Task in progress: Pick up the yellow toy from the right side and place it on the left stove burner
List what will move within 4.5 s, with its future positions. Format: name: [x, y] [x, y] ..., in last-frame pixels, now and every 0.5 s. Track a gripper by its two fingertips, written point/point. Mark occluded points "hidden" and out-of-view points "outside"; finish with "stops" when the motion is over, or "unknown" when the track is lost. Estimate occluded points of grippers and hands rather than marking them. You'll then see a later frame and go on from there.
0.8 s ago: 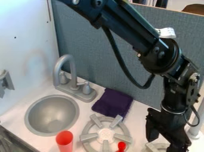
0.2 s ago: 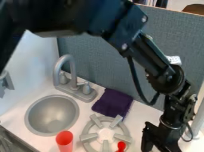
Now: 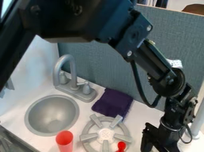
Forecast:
yellow plush toy: hidden hidden hidden hidden [130, 128] [115, 121] [100, 119] [99, 129] [97, 130] [102, 134]
black robot gripper: [144, 151]/[163, 151] outside outside outside [118, 139]/[127, 146] [103, 131]/[113, 137] [89, 127]/[98, 132] [88, 136]/[97, 141] [85, 137]/[96, 142] [85, 122]/[104, 129]

